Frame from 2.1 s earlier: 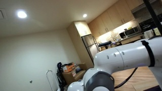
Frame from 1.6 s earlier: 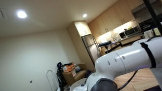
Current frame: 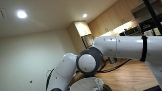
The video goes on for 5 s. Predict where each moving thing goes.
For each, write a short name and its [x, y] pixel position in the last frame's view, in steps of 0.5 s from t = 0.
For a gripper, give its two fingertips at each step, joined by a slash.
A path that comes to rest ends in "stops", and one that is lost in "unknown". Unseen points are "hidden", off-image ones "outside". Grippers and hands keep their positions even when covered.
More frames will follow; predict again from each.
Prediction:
light blue-grey shirt: hidden hidden hidden hidden hidden hidden hidden hidden [57, 83] [71, 74] [85, 67]
gripper: outside outside outside outside outside outside outside [52, 85]/[52, 86] [54, 73]/[54, 73] [62, 47]/[62, 47] [67, 35]/[67, 35]

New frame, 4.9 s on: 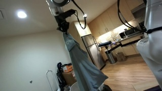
light blue-grey shirt: [85, 68] [86, 65] [87, 62] [93, 68] [93, 74] [95, 76] [93, 76] [87, 77] [85, 79] [88, 83] [92, 84]
gripper: [67, 35]/[67, 35] [70, 37]/[70, 38] [77, 32]/[77, 33] [79, 46]/[79, 47] [80, 52]/[80, 53] [85, 55]/[84, 55] [79, 55]/[79, 56] [71, 53]/[70, 53] [70, 56]/[70, 56] [86, 69]/[85, 69] [89, 72]/[89, 73]

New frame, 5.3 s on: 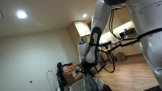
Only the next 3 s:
light blue-grey shirt: [91, 85] [93, 88] [94, 86] [94, 87] [94, 89] stops
gripper: [86, 76]/[86, 76] [92, 83]/[91, 84] [91, 80]/[91, 81] [94, 86]/[94, 86] [97, 87]/[97, 87] [98, 85]/[98, 85] [99, 83]/[97, 85]

